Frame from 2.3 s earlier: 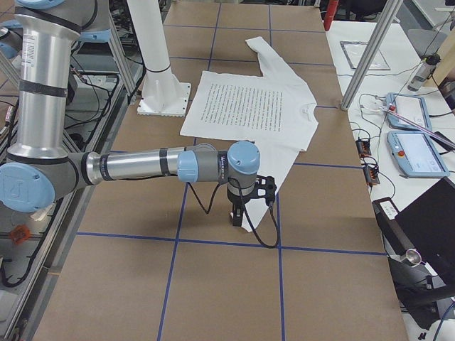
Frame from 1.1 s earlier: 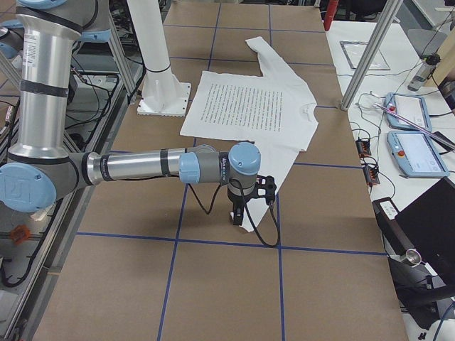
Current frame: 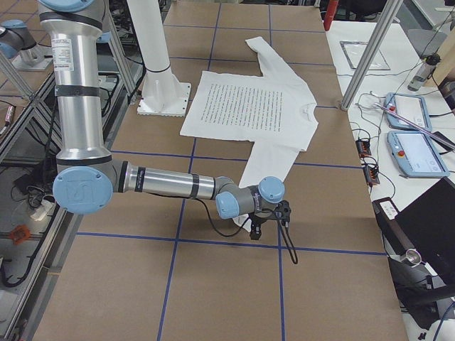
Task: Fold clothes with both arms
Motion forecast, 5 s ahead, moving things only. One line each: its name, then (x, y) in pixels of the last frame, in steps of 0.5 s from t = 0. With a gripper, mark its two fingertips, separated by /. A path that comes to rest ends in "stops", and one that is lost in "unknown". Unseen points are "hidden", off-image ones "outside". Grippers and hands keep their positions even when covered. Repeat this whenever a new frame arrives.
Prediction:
white long-sleeved shirt: (257, 118) (257, 118) (257, 117) (257, 114) (255, 110) (253, 106) stops
robot's left gripper: outside outside outside outside outside outside outside outside outside (252, 11)/(251, 14) (256, 26)/(255, 30)
robot's right gripper: (252, 216)/(252, 235) (251, 224)/(251, 229) (256, 200)/(256, 201) (269, 137)/(269, 138) (286, 81)/(286, 81) (283, 66)/(283, 67) (276, 67)/(276, 68) (276, 68)/(275, 69) (282, 57)/(274, 66) (283, 64)/(273, 76) (283, 72)/(273, 85)

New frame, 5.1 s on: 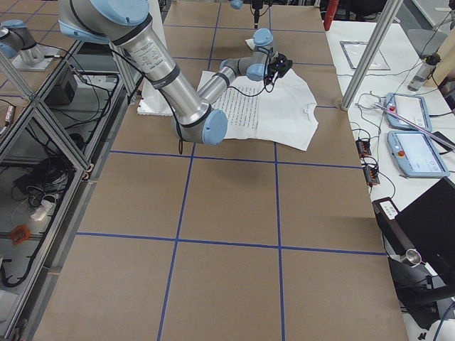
robot's left gripper: (256, 29)/(256, 33) (258, 34)/(258, 39) (260, 36)/(259, 40) (259, 37)/(259, 40) (260, 39)/(260, 39) (266, 38)/(266, 38) (267, 48)/(267, 48) (264, 74)/(264, 74) (265, 106)/(265, 106) (268, 114)/(268, 114) (265, 116)/(267, 116)
robot's right gripper: (283, 73)/(272, 86) (282, 75)/(271, 88) (282, 75)/(271, 88) (282, 74)/(271, 87) (282, 75)/(271, 88) (285, 91)/(275, 105) (285, 117)/(277, 132) (281, 127)/(273, 143) (275, 132)/(268, 149) (273, 135)/(265, 152) (272, 135)/(264, 151)

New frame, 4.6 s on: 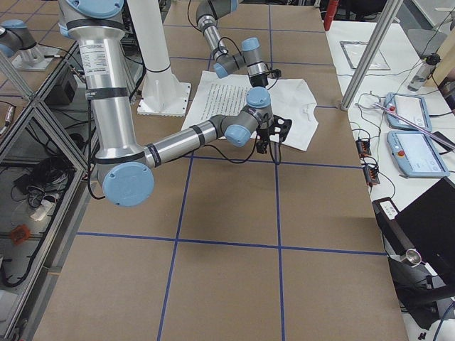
robot's left gripper: (268, 115)/(268, 115) (264, 115)/(267, 115) (259, 101)/(262, 99) (257, 77)/(259, 77) (259, 72)/(260, 73) (258, 72)/(260, 73) (258, 73)/(260, 73) (258, 73)/(260, 73) (253, 74)/(255, 75) (225, 69)/(227, 72) (207, 70)/(209, 74)
robot's right gripper: (273, 135)/(265, 152) (272, 134)/(264, 151) (252, 118)/(243, 133) (214, 107)/(204, 119) (195, 114)/(183, 123) (191, 125)/(180, 133) (189, 128)/(179, 134) (186, 131)/(182, 133) (182, 128)/(182, 128) (182, 123)/(182, 123) (183, 123)/(183, 123)

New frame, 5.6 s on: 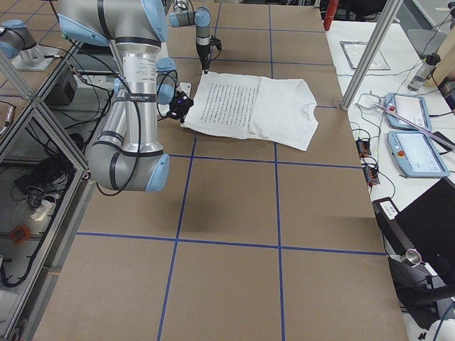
white long-sleeved shirt: (251, 109) (251, 109) (251, 109) (251, 109) (251, 108) (249, 107) (251, 107) (262, 107) (267, 107) (271, 107) (275, 107)
robot's left gripper: (204, 70)/(206, 74) (204, 70)/(206, 74) (203, 71)/(205, 74) (204, 72)/(204, 72) (195, 69)/(195, 69) (187, 67)/(187, 67) (211, 60)/(211, 60) (244, 59)/(244, 59) (266, 60)/(266, 60) (281, 64)/(281, 64) (288, 69)/(288, 69)
robot's right gripper: (183, 123)/(183, 123) (183, 122)/(183, 122) (182, 122)/(182, 122) (183, 122)/(182, 122) (182, 123)/(181, 123) (180, 120)/(180, 121) (203, 116)/(203, 116) (235, 116)/(235, 116) (269, 120)/(269, 120) (294, 128)/(294, 128) (299, 132)/(298, 132)

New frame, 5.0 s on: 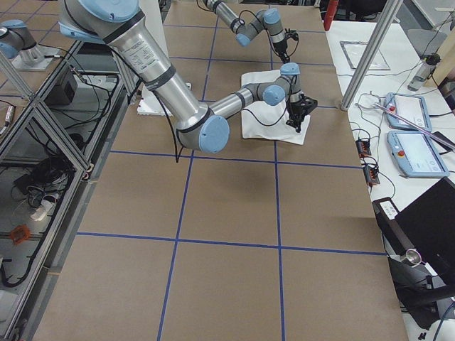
white long-sleeved shirt: (275, 107) (275, 108) (275, 108) (275, 108) (275, 108) (275, 108) (275, 108) (255, 114) (229, 122) (214, 126) (214, 126)
robot's left gripper: (287, 69)/(287, 69) (289, 71)/(289, 71) (289, 67)/(291, 70) (291, 62)/(293, 65) (291, 60)/(292, 63) (293, 58)/(295, 61) (295, 55)/(297, 58) (295, 54)/(296, 57) (283, 55)/(285, 57) (261, 63)/(264, 64) (230, 79)/(234, 82)
robot's right gripper: (299, 132)/(298, 132) (298, 133)/(298, 133) (299, 124)/(292, 131) (276, 122)/(265, 134) (264, 125)/(251, 136) (259, 131)/(250, 139) (252, 131)/(251, 131) (211, 121)/(211, 122) (165, 122)/(165, 122) (175, 124)/(168, 129) (248, 115)/(236, 125)

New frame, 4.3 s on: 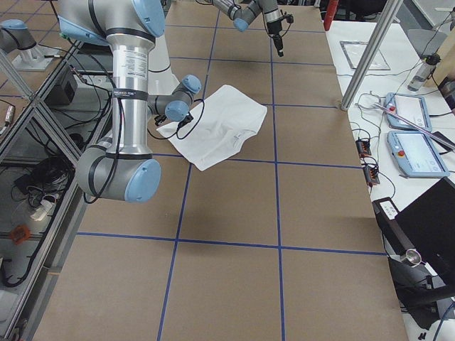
white long-sleeved shirt: (214, 126) (214, 126) (214, 126) (214, 126) (214, 126) (221, 123) (236, 116) (247, 111) (256, 107) stops
robot's left gripper: (274, 58)/(276, 59) (243, 72)/(246, 74) (221, 84)/(225, 87) (219, 86)/(224, 89) (221, 86)/(225, 89) (228, 86)/(228, 86) (253, 77)/(253, 77) (287, 79)/(287, 79) (295, 77)/(296, 78) (285, 72)/(288, 74) (284, 71)/(287, 73)
robot's right gripper: (158, 126)/(155, 127) (221, 118)/(210, 127) (259, 113)/(248, 125) (261, 114)/(251, 126) (261, 116)/(250, 127) (261, 116)/(250, 128) (260, 115)/(249, 127) (259, 113)/(248, 125) (253, 107)/(243, 119) (238, 103)/(227, 114) (225, 106)/(213, 116)

